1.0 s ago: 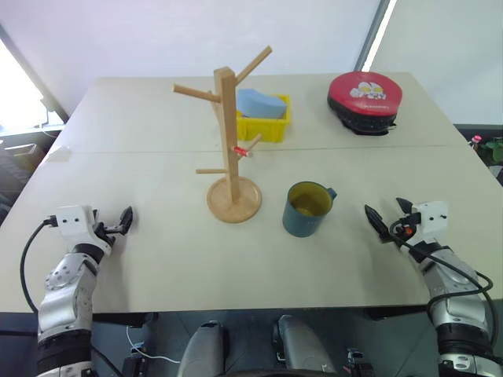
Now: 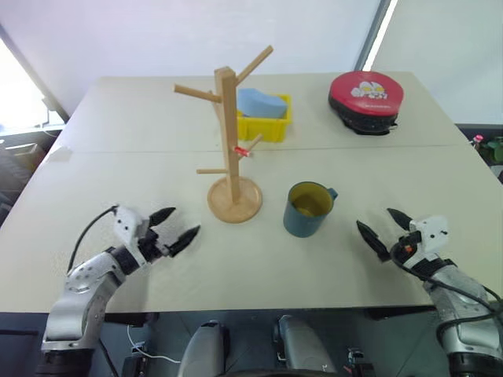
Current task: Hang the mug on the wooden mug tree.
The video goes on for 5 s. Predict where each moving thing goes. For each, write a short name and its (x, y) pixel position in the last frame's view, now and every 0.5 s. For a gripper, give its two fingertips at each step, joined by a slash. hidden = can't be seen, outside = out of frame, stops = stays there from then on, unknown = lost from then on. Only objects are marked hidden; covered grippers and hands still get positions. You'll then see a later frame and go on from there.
blue mug with yellow interior: (308, 209) (308, 209) (304, 208) (301, 208) (306, 209) (285, 210) (255, 186) (245, 185) (240, 180) (238, 181) (236, 181)
left gripper: (176, 208)/(200, 225) (219, 213)/(236, 244) (225, 217)/(242, 249) (225, 217)/(242, 249) (223, 215)/(241, 248) (218, 213)/(236, 244) (195, 189)/(215, 218) (193, 172)/(213, 202) (188, 163)/(208, 193) (191, 156)/(212, 188) (192, 154)/(212, 185)
right gripper: (356, 221)/(387, 208) (329, 213)/(358, 196) (319, 202)/(345, 185) (312, 202)/(335, 183) (322, 196)/(329, 190) (300, 184)/(303, 178) (267, 156)/(270, 148) (253, 152)/(256, 145) (248, 145)/(251, 138) (243, 152)/(249, 141) (239, 158)/(253, 126)

